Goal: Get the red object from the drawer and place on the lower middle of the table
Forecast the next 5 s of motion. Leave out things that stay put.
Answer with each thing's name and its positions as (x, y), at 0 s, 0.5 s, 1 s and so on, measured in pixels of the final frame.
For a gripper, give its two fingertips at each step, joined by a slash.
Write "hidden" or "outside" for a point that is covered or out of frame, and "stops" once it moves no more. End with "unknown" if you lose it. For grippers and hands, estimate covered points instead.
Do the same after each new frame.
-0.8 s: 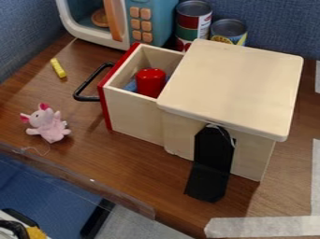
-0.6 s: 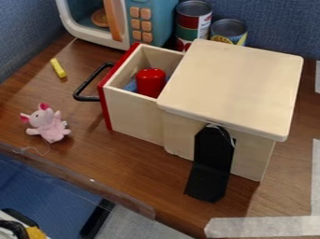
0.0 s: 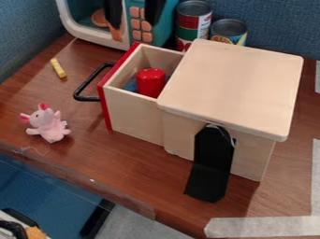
red plastic shaker: (150, 83) (150, 83) (150, 83) (150, 83) (150, 83) (150, 83) (152, 84) (153, 85) (149, 81) (140, 73) (98, 70)
black robot gripper: (116, 29)/(151, 26) (134, 49)/(167, 42) (145, 56)/(170, 48) (139, 69)/(170, 60) (131, 77)/(165, 68) (132, 79)/(164, 68) (136, 83)/(166, 73) (142, 85)/(166, 75) (138, 80)/(162, 69) (126, 70)/(153, 58) (79, 70)/(113, 57)

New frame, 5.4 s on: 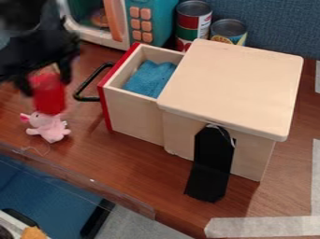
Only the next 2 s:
red plastic shaker: (48, 94) (25, 118) (44, 133) (66, 142) (83, 153)
black robot gripper: (28, 96)/(66, 84) (5, 121)/(43, 109) (24, 135)/(62, 126) (47, 144)/(84, 136) (53, 149)/(94, 140)

